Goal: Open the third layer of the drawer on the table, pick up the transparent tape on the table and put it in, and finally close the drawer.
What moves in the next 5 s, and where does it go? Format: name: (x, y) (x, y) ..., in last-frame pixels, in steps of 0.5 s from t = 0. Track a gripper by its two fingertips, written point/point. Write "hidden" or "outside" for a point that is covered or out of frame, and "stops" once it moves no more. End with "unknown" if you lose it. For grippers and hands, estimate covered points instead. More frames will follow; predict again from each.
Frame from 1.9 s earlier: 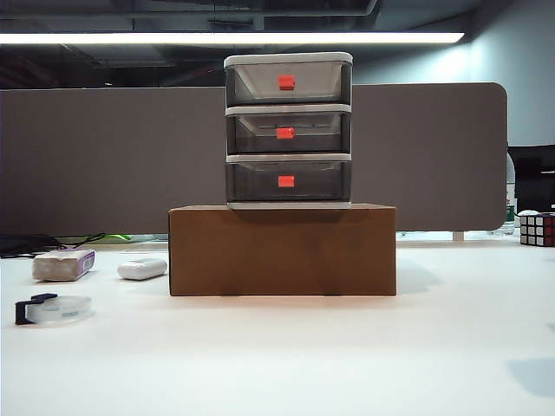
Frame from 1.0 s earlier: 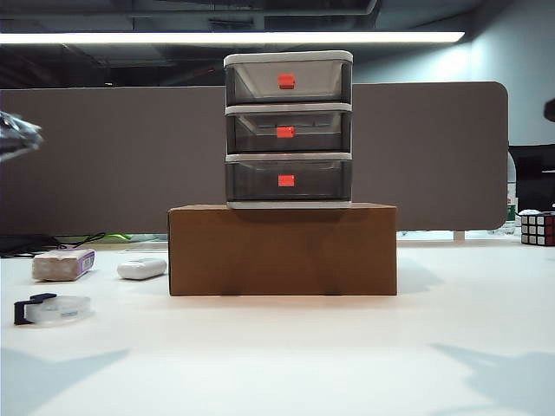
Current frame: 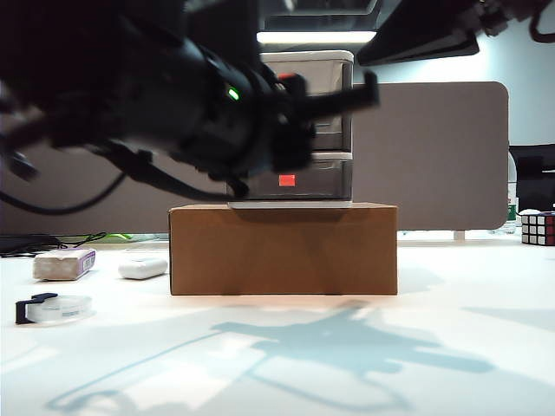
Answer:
translucent drawer with red handle: (288, 180) (288, 180) (288, 180) (288, 180) (293, 180) (297, 180) stops
robot's left gripper: (293, 153)/(310, 150) (259, 194)/(303, 192) (266, 185)/(306, 180) (274, 184)/(308, 179) (291, 183)/(297, 182) (296, 182)/(302, 181) (272, 209)/(279, 209) (275, 204)/(285, 203) (269, 189)/(313, 180) (284, 185)/(325, 176) (292, 185)/(308, 182)
robot's right gripper: (363, 57)/(363, 57) (330, 77)/(330, 77) (329, 80)/(329, 80) (329, 81)/(329, 81) (328, 80)/(328, 80) (314, 108)/(314, 108) (314, 119)/(314, 119) (314, 116)/(314, 116) (313, 116)/(314, 116) (314, 116)/(314, 116) (314, 120)/(314, 120)

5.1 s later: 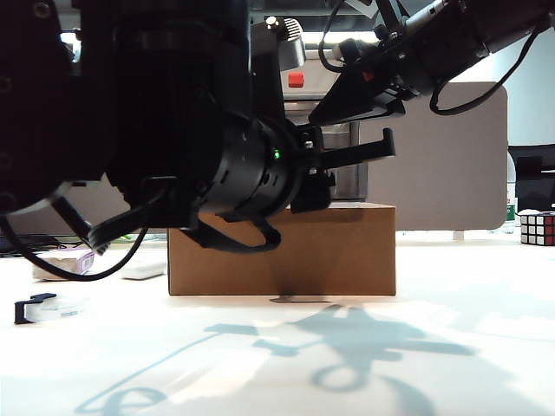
translucent drawer with red handle: (299, 179) (306, 179) (312, 178) (301, 178) stops
robot's left gripper: (292, 185)/(308, 182) (306, 183)/(313, 181) (313, 182)/(321, 180) (271, 185)/(340, 171) (195, 54)/(225, 46) (140, 136)/(163, 127) (87, 228)/(107, 224) (81, 206)/(106, 216) (9, 243)/(44, 240) (26, 296)/(51, 302) (66, 309)/(80, 334)
robot's right gripper: (315, 121)/(315, 121) (314, 121)/(314, 121) (315, 121)/(315, 121) (314, 121)/(314, 121) (316, 131)/(316, 131) (302, 133)/(302, 133) (301, 129)/(301, 129) (301, 130)/(301, 130) (301, 132)/(301, 132) (303, 138)/(303, 138) (304, 139)/(304, 139)

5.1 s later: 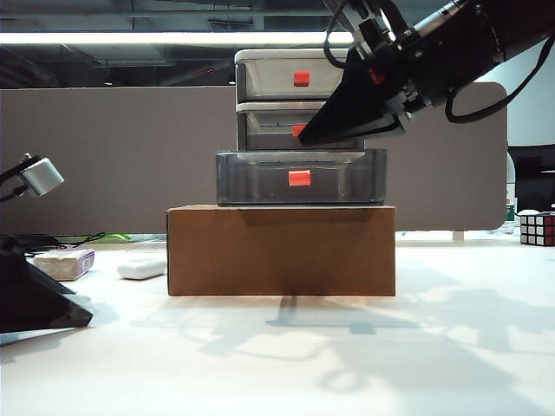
transparent tape with black dispenser: (53, 309) (50, 309) (114, 125) (242, 83) (288, 156) (290, 191) stops
robot's left gripper: (66, 309)/(80, 334) (70, 313)/(77, 325) (114, 124)/(124, 130) (261, 83)/(278, 87) (297, 139)/(317, 144) (292, 139)/(324, 139) (276, 123)/(278, 119) (281, 190)/(284, 189) (287, 189)/(290, 189) (282, 139)/(286, 140) (93, 51)/(96, 49)
robot's right gripper: (304, 140)/(304, 140) (304, 140)/(304, 140) (304, 138)/(304, 138) (328, 52)/(328, 52) (360, 13)/(360, 13) (364, 18)/(364, 18) outside (303, 41)/(303, 41) (315, 73)/(315, 73) (326, 62)/(326, 62) outside

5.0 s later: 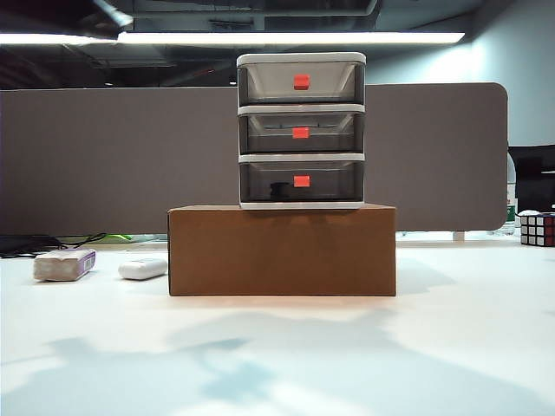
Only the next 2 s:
robot's left gripper: (106, 32)/(109, 30) (52, 133)/(55, 132) (6, 138)/(10, 137) outside outside
robot's right gripper: outside (496, 72)/(496, 72) (537, 117)/(537, 117) outside outside

